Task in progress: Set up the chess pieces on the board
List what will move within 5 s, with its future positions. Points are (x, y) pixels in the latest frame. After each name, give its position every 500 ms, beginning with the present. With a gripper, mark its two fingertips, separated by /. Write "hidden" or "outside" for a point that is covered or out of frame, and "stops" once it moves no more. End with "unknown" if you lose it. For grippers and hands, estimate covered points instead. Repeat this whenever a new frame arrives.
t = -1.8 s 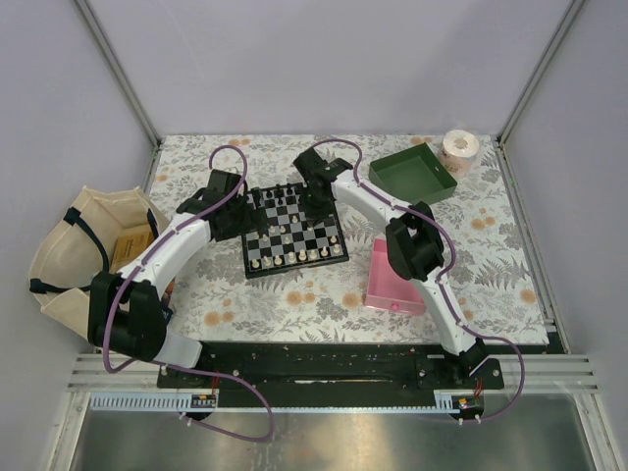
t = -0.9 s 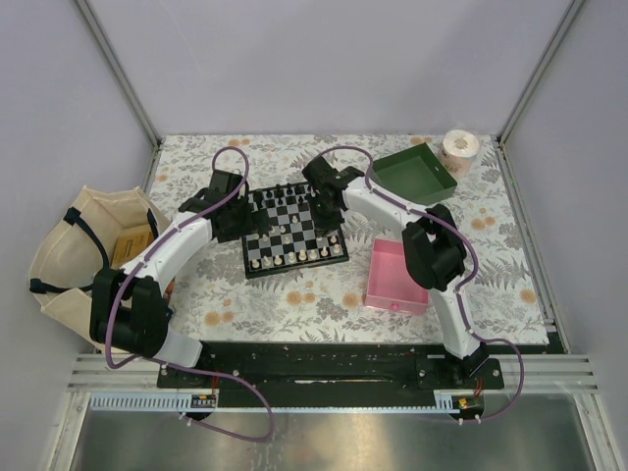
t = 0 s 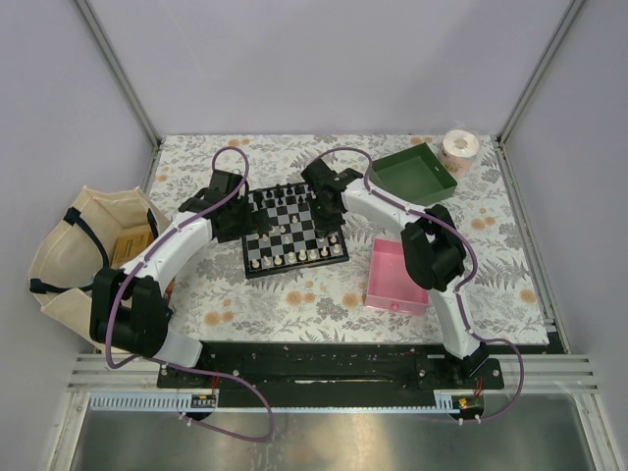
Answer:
white pawn: (294, 219) (294, 219) (294, 219) (294, 219) (294, 219) (294, 219) (294, 219) (294, 219) (294, 219) (299, 220) (306, 232)
robot's right gripper: (321, 236)/(323, 236) (321, 237)/(323, 236) (322, 240)/(324, 239) (320, 240)/(325, 239) (302, 216)/(311, 214) (297, 224)/(307, 221) (291, 219)/(303, 217) (290, 221)/(299, 220) (292, 219)/(296, 219) (296, 220)/(298, 220) (307, 233)/(308, 233)

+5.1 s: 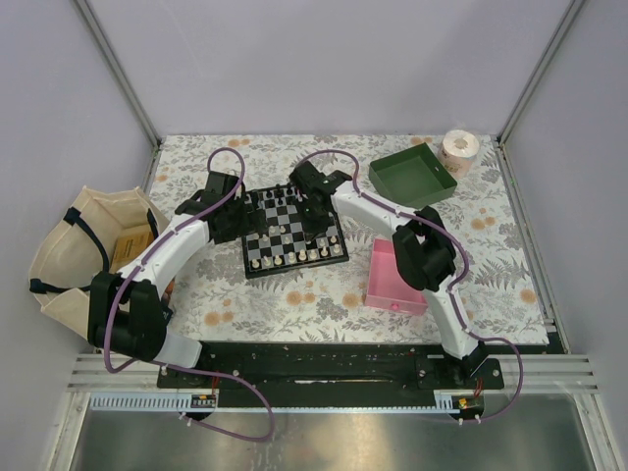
robot's left gripper: (235, 237)/(266, 227) (236, 237)/(267, 227) (236, 237)/(267, 227) (236, 237)/(267, 227) (236, 237)/(267, 228) (237, 237)/(267, 227) (235, 236)/(266, 227) (219, 232)/(251, 220) stops
robot's right gripper: (308, 239)/(310, 239) (308, 240)/(310, 240) (309, 240)/(311, 240) (310, 242)/(312, 242) (310, 243)/(312, 242) (307, 243)/(313, 241) (294, 226)/(305, 223) (283, 236)/(294, 232) (282, 240)/(292, 236) (285, 238)/(287, 237) (288, 238)/(290, 238)

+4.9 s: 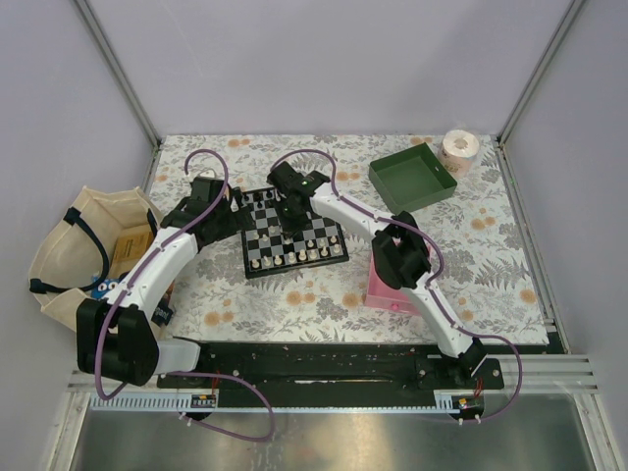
white pawn: (286, 238) (293, 241) (298, 244) stops
robot's right gripper: (286, 238)/(288, 237) (296, 242)/(297, 242) (297, 242)/(299, 242) (296, 242)/(300, 241) (290, 237)/(298, 234) (278, 228)/(290, 224) (279, 232)/(290, 229) (280, 232)/(289, 229) (278, 228)/(285, 226) (282, 227)/(284, 226) (286, 230)/(288, 229)

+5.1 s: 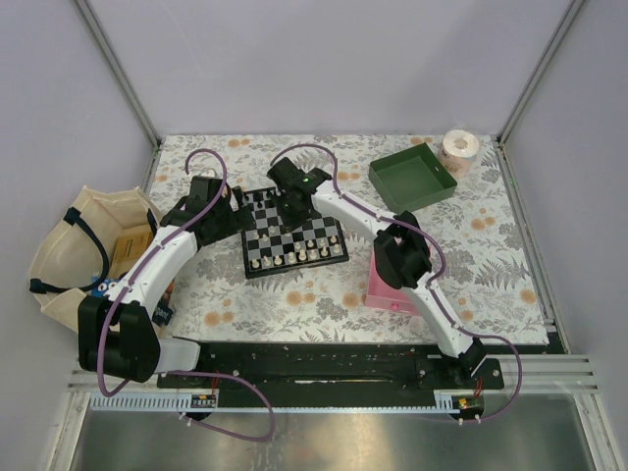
white pawn: (286, 230) (287, 231) (287, 238) (288, 244) stops
robot's left gripper: (222, 235)/(253, 222) (224, 234)/(254, 221) (224, 234)/(254, 221) (224, 234)/(254, 221) (224, 234)/(254, 221) (224, 234)/(254, 221) (230, 239)/(260, 227) (242, 228)/(265, 222) (263, 221)/(282, 218) (265, 224)/(279, 223) (267, 228)/(279, 227)
robot's right gripper: (288, 231)/(289, 230) (287, 235)/(288, 234) (287, 239)/(288, 238) (287, 245)/(289, 244) (287, 246)/(290, 245) (285, 246)/(291, 244) (282, 233)/(291, 229) (300, 205)/(310, 203) (312, 215)/(322, 213) (316, 211)/(325, 209) (314, 212)/(327, 210)

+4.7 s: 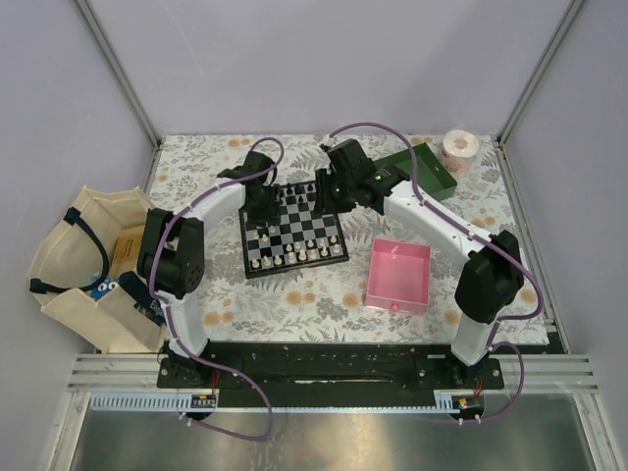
white pawn: (272, 230) (272, 230) (272, 231) (272, 233) (272, 235) (272, 239) (276, 245) stops
robot's left gripper: (266, 225)/(279, 224) (268, 227)/(279, 226) (270, 227)/(277, 226) (272, 226)/(275, 226) (273, 228)/(275, 228) (273, 234)/(274, 234) (275, 243)/(276, 243) (277, 245)/(279, 245) (276, 247)/(278, 247) (271, 244)/(282, 244) (265, 224)/(277, 223)

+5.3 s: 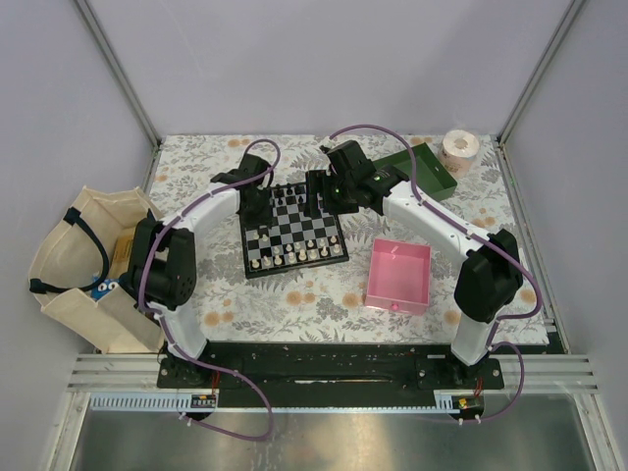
white pawn: (265, 236) (265, 236) (265, 236) (265, 236) (265, 236) (263, 243) (262, 248) (264, 251) stops
robot's left gripper: (259, 227)/(270, 226) (260, 229)/(270, 228) (261, 232)/(269, 232) (263, 234)/(268, 234) (264, 234)/(266, 234) (262, 238)/(264, 238) (261, 242)/(263, 242) (264, 249)/(266, 249) (262, 249)/(269, 249) (259, 234)/(271, 233) (250, 228)/(263, 227)

